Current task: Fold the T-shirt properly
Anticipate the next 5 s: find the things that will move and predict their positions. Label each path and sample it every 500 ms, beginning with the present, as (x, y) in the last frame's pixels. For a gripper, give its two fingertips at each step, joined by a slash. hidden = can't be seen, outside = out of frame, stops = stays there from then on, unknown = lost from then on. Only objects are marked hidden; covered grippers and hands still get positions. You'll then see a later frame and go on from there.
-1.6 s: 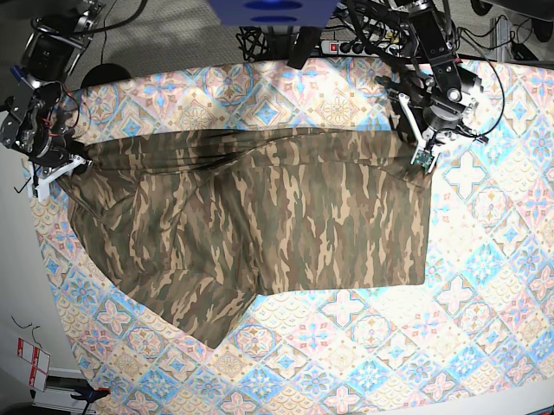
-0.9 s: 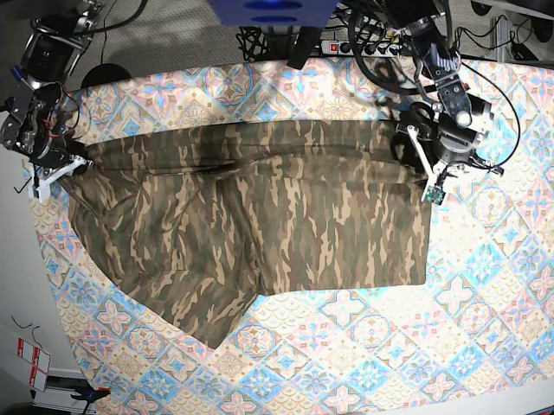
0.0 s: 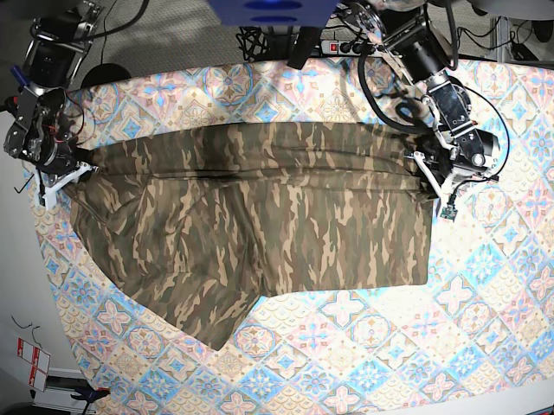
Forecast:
robot's left gripper: (445, 170)/(443, 170) (437, 198)/(435, 197) (434, 200)/(417, 197) (486, 198)/(460, 199) (484, 209)/(455, 207) (484, 208)/(455, 207) (453, 174)/(425, 166) (440, 169)/(411, 158) (421, 148)/(393, 136) (422, 142)/(395, 130) (442, 133)/(415, 120)
robot's right gripper: (95, 163)/(86, 160) (95, 164)/(86, 160) (96, 165)/(87, 162) (98, 172)/(89, 169) (52, 198)/(43, 193) (66, 159)/(58, 153) (72, 213)/(50, 207) (83, 222)/(61, 221) (77, 233)/(55, 230) (80, 207)/(57, 200) (85, 194)/(70, 190)

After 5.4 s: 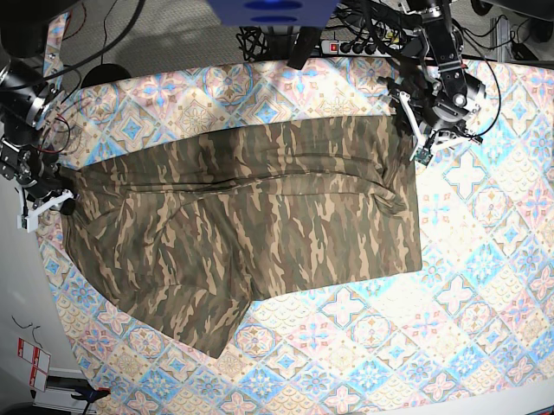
camouflage T-shirt: (235, 220) (235, 220) (235, 220) (235, 220) (235, 220) (234, 220) (234, 224) (236, 216) (239, 188) (242, 181) (246, 179)
robot's left gripper: (437, 133)/(421, 125) (432, 137)/(409, 126) (433, 151)/(409, 140) (434, 154)/(410, 143) (435, 154)/(411, 143) (406, 138)/(382, 128) (394, 152)/(381, 147) (401, 131)/(398, 129) (419, 115)/(416, 113) (428, 117)/(414, 110) (448, 103)/(429, 93)
robot's right gripper: (87, 189)/(78, 186) (62, 188)/(47, 184) (39, 151)/(23, 144) (86, 163)/(67, 150) (90, 181)/(78, 165) (90, 186)/(78, 170) (89, 174)/(83, 168) (90, 151)/(88, 150) (82, 104)/(80, 104) (91, 113)/(74, 107) (71, 122)/(50, 116)

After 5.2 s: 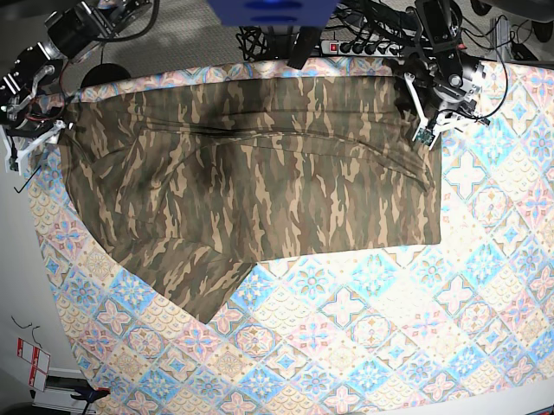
robot's left gripper: (451, 112)/(432, 102) (457, 136)/(436, 126) (468, 161)/(447, 152) (467, 158)/(446, 149) (468, 157)/(446, 148) (466, 168)/(445, 159) (484, 197)/(465, 190) (457, 198)/(439, 194) (450, 209)/(431, 205) (449, 220)/(430, 216) (425, 206)/(422, 206)
robot's right gripper: (61, 124)/(40, 119) (46, 148)/(22, 147) (64, 195)/(34, 197) (93, 204)/(67, 204) (100, 200)/(75, 197) (123, 209)/(98, 208) (121, 209)/(100, 208) (122, 208)/(101, 207) (122, 208)/(101, 207) (122, 208)/(101, 207) (113, 206)/(109, 206)

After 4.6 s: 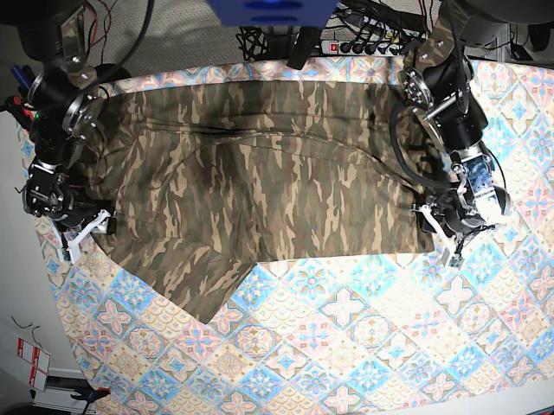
camouflage T-shirt: (248, 180) (248, 178) (249, 176) (249, 174) (251, 172) (257, 170) stops
robot's left gripper: (446, 218)/(428, 214) (423, 205)/(420, 205) (421, 204)/(418, 203) (420, 200)/(417, 200) stops
robot's right gripper: (122, 208)/(101, 207) (113, 206)/(109, 206) (104, 190)/(101, 190) (88, 194)/(84, 196) (88, 174)/(84, 176) (121, 139)/(118, 142) (105, 157)/(93, 167) (97, 188)/(70, 208) (107, 222)/(80, 233) (148, 224)/(123, 228) (157, 231)/(142, 233)

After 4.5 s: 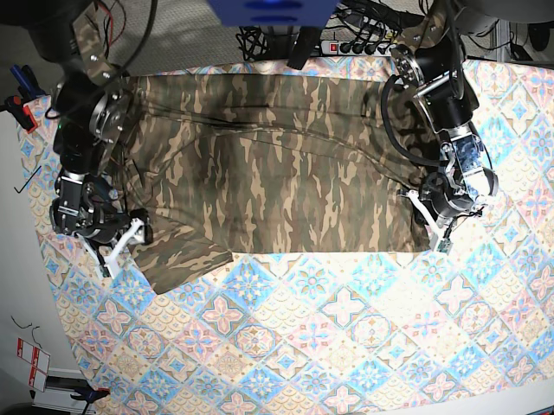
robot's left gripper: (420, 198)/(417, 197) (420, 199)/(417, 198) (413, 205)/(412, 204) (418, 212)/(417, 211) (427, 208)/(426, 207) stops
robot's right gripper: (150, 229)/(125, 232) (156, 231)/(145, 233) (154, 228)/(152, 229) (129, 244)/(126, 245) (127, 232)/(115, 238) (129, 239)/(103, 243) (161, 238)/(137, 237) (150, 234)/(147, 234) (135, 247)/(134, 248) (113, 230)/(112, 230) (119, 203)/(118, 204)

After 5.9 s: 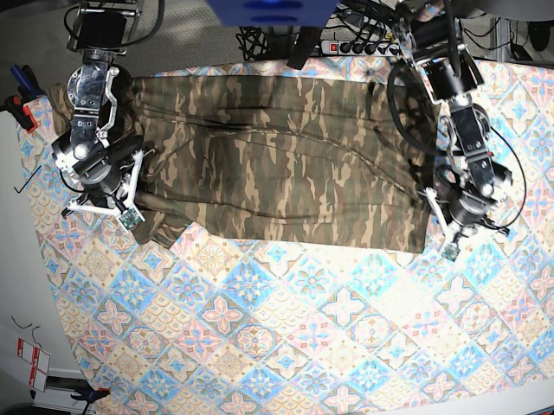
camouflage T-shirt: (257, 160) (257, 159) (257, 159) (257, 159) (257, 158) (257, 156) (260, 157) (275, 169) (291, 179) stops
robot's left gripper: (456, 221)/(455, 221) (469, 211)/(468, 211) (449, 238)/(430, 234) (408, 236)/(391, 235) (391, 220)/(390, 220) (423, 210)/(422, 210) (446, 230)/(445, 229) (459, 241)/(458, 240) (462, 248)/(461, 248) (460, 237)/(459, 236) (459, 229)/(458, 229)
robot's right gripper: (118, 195)/(116, 196) (119, 186)/(118, 187) (121, 183)/(119, 184) (121, 183)/(120, 184) (120, 184)/(119, 185) (117, 194)/(116, 195) (97, 210)/(95, 210) (94, 240)/(93, 240) (102, 252)/(101, 252) (129, 240)/(103, 252) (155, 242)/(131, 247)

